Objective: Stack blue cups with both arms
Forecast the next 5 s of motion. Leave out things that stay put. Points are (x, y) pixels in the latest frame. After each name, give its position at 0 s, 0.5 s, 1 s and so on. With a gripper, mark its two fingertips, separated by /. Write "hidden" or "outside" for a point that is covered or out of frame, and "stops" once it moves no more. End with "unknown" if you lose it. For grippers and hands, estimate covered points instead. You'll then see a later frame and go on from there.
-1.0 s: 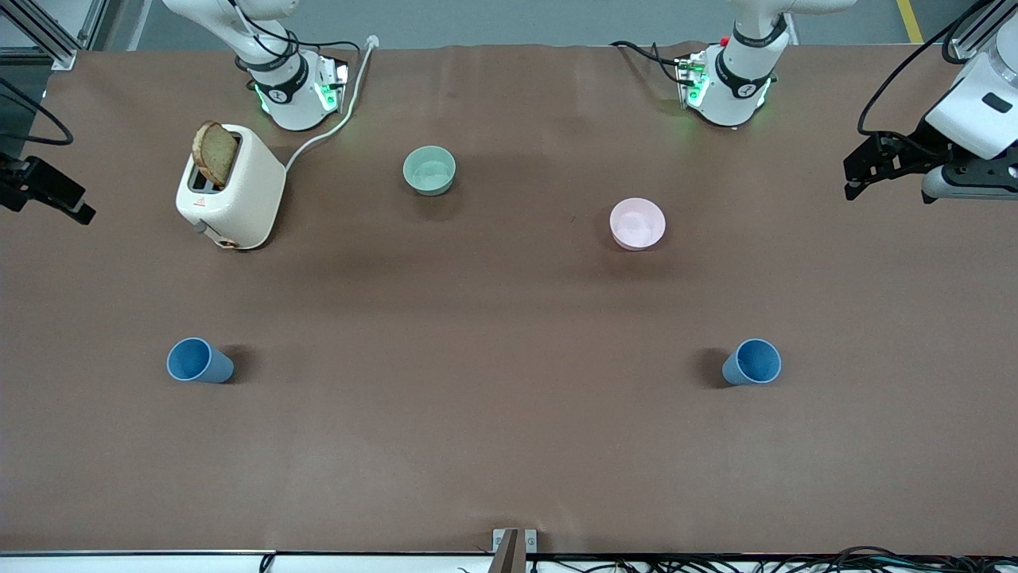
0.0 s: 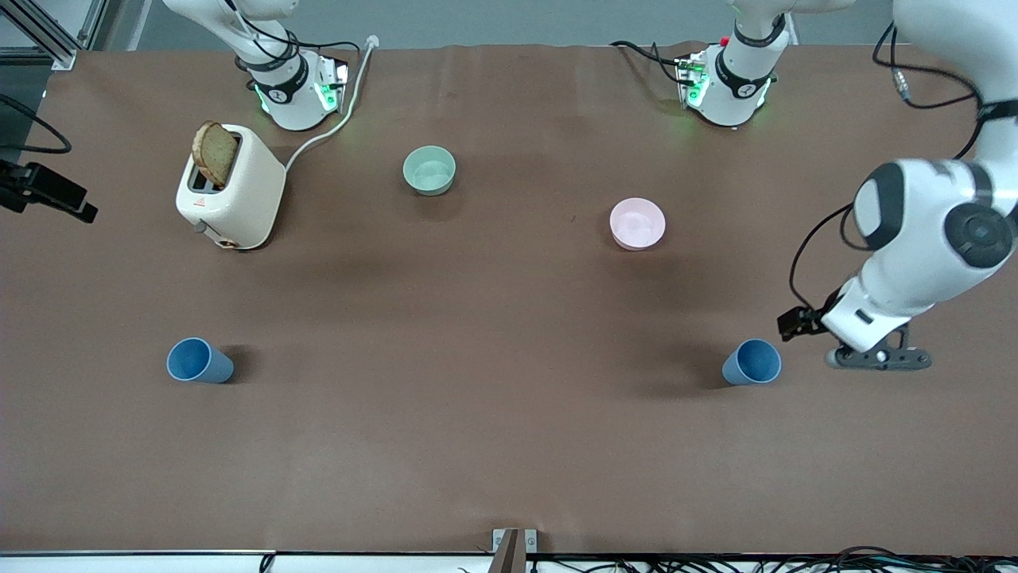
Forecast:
blue cup: (199, 361) (199, 361) (199, 361) (198, 360) (196, 359) (240, 345) (361, 310) (463, 283) (481, 291) (499, 299) (511, 305)
blue cup: (751, 363) (742, 367) (733, 372) (660, 357) (573, 337) (517, 325) stops
robot's left gripper: (786, 338)/(839, 339) (757, 365)/(796, 366) (763, 376)/(767, 376) (675, 357)/(677, 356) (551, 328)/(554, 328) (526, 332)/(544, 329) (586, 334)/(638, 321) (786, 290)/(852, 284) (850, 218)/(923, 217) (844, 206)/(916, 206) (847, 204)/(920, 204)
robot's right gripper: (28, 208)/(92, 217) (41, 315)/(99, 315) (126, 362)/(174, 360) (153, 364)/(195, 361) (167, 366)/(176, 365) (157, 361)/(160, 361) (260, 329)/(262, 329) (473, 268)/(476, 269) (507, 289)/(510, 290) (489, 304)/(491, 305) (487, 300)/(490, 301)

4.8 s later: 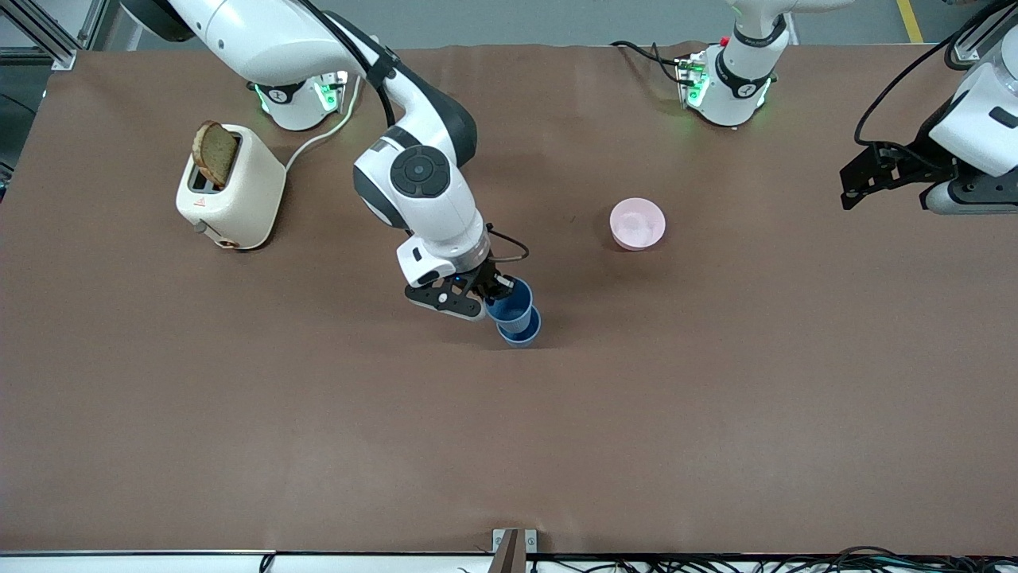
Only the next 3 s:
robot's right gripper: (487, 300)/(490, 301) (490, 303)/(492, 303) (490, 304)/(498, 306) (461, 305)/(502, 317) (226, 287)/(285, 309) (71, 226)/(137, 244) (0, 227)/(66, 240)

